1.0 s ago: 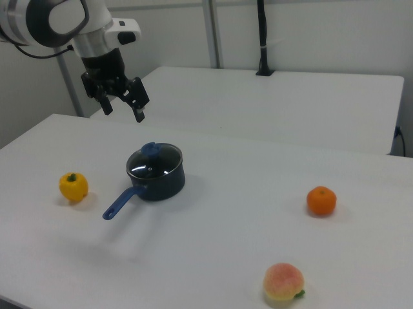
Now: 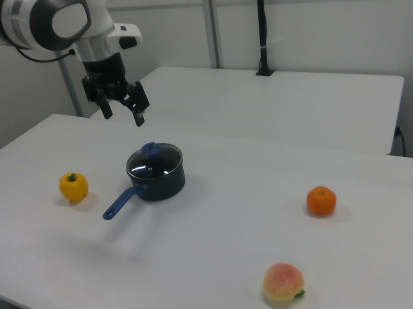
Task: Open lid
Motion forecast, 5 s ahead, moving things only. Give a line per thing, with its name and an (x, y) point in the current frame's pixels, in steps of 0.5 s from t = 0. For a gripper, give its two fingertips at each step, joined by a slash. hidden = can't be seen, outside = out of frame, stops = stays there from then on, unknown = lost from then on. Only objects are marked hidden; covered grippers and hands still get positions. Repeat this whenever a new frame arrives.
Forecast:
glass lid with blue knob: (154, 160) (154, 160) (154, 160) (154, 160) (154, 160) (154, 160) (151, 154) (147, 146) (142, 150) (138, 196) (134, 243)
gripper: (140, 123)/(110, 117) (144, 127)/(116, 121) (152, 132)/(128, 126) (158, 142)/(135, 136) (163, 146)/(139, 142) (162, 152)/(140, 149) (158, 154)/(142, 152) (158, 145)/(142, 143) (147, 132)/(128, 131) (136, 154)/(113, 154) (142, 226)/(117, 225)

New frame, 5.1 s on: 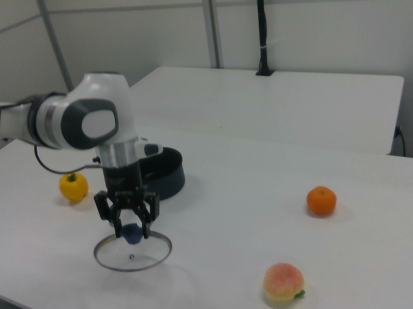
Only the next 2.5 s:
glass lid with blue knob: (133, 249) (142, 250) (147, 251) stops
gripper: (145, 235)/(121, 234) (156, 240)/(135, 239) (155, 240)/(132, 238) (160, 230)/(130, 228) (158, 169)/(128, 165) (129, 130)/(100, 120)

